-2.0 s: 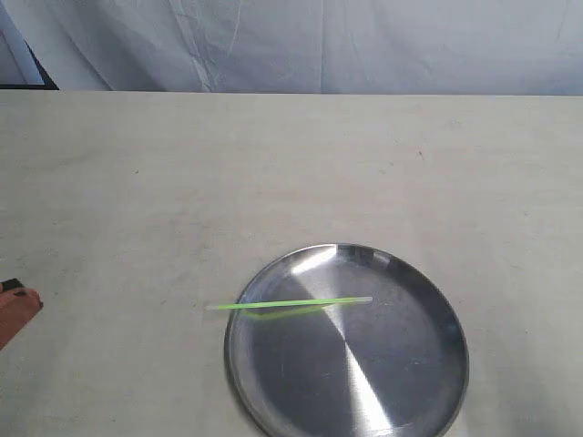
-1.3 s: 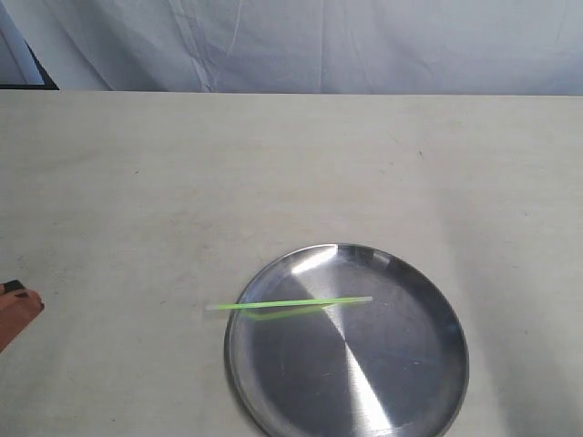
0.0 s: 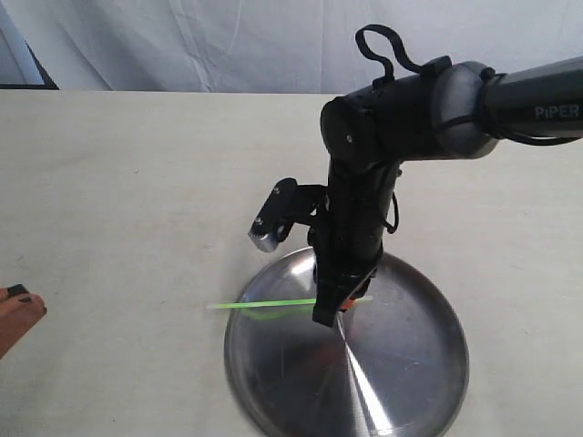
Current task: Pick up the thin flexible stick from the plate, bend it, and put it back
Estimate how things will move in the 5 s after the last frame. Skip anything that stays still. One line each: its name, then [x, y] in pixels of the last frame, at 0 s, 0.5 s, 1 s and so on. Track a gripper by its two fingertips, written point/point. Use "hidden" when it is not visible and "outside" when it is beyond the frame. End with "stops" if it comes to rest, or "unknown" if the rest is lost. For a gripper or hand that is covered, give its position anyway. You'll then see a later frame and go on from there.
thin green flexible stick: [290, 303] [290, 303] [300, 279] [307, 301] [286, 285] [242, 295] [186, 267] [121, 270] [57, 324] [33, 342] [36, 333]
round steel plate: [346, 351] [346, 351] [346, 351] [354, 387] stops
robot's left gripper: [34, 298]/[35, 299] [34, 298]/[35, 299] [34, 298]/[35, 299] [34, 298]/[35, 299] [34, 298]/[35, 299] [32, 296]/[33, 296] outside outside [68, 274]/[68, 275] [77, 287]/[78, 289] [72, 274]/[72, 274]
robot's right gripper: [335, 310]/[341, 290] [323, 310]/[330, 291] [332, 314]/[333, 311] [338, 328]/[340, 325] [315, 316]/[317, 313] [299, 337]/[301, 334] [208, 337]/[211, 334] [120, 368]/[124, 363] [27, 407]/[31, 403] [33, 414]/[38, 410] [37, 425]/[68, 390]

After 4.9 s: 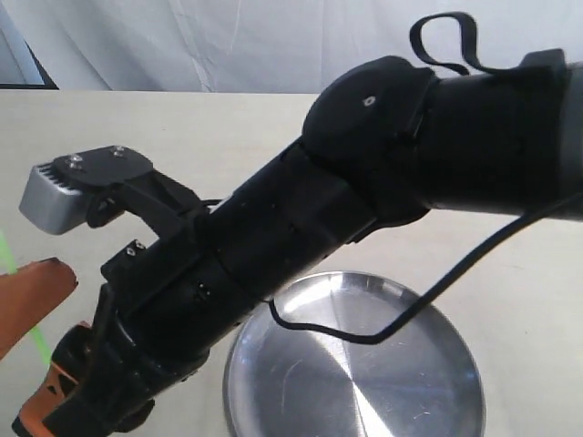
thin green flexible stick: [36, 333] [35, 331] [27, 343] [20, 353] [15, 332] [10, 295] [8, 304] [6, 314] [13, 373] [69, 232] [104, 255]
robot's left gripper: [72, 275]/[73, 275] [65, 265]/[65, 265] [62, 260]/[59, 256] [55, 253]/[56, 253] [53, 247]/[54, 248] [45, 241]/[39, 243] [72, 286]/[72, 290] [50, 249]/[47, 257] [11, 203]/[11, 203] [12, 200]/outside [49, 243]/[48, 244]
robot's right gripper: [22, 434]/[65, 382] [37, 397]/[41, 393] outside outside outside outside outside outside/[0, 419] outside [79, 367]/[83, 362] outside

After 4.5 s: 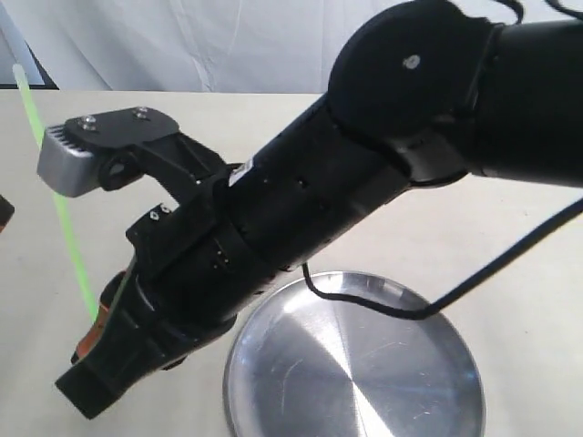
thin green flexible stick: [69, 232] [104, 255] [138, 278] [163, 280] [167, 242] [216, 246] [332, 310] [338, 367] [341, 375] stops
robot's left gripper: [12, 200]/outside [49, 243]/[48, 244] [152, 217]/[154, 220] [203, 223]/[206, 229] [191, 163]/[193, 167] [183, 170]/[193, 179] [140, 177]/[142, 178] [107, 183]/[108, 183] [84, 198]/[84, 198] stops
robot's right gripper: [79, 367]/[83, 362] outside outside [113, 429]/[117, 422] [156, 391]/[160, 385] [197, 350]/[201, 346] [356, 389]/[359, 385] [382, 421]/[390, 409] [417, 287]/[417, 287] [540, 221]/[540, 221] outside

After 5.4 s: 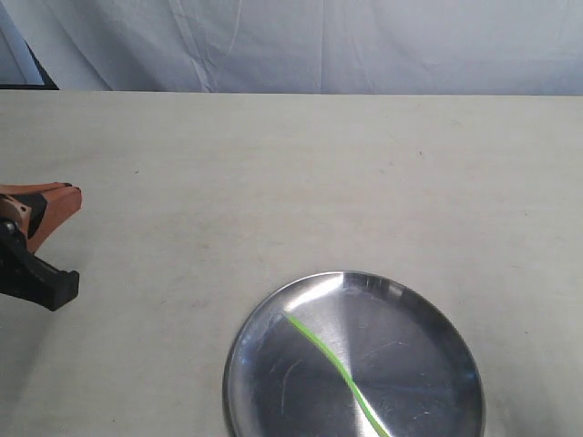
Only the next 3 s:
robot's left gripper: [83, 198]/[84, 198] [83, 198]/[84, 198] outside outside outside stops

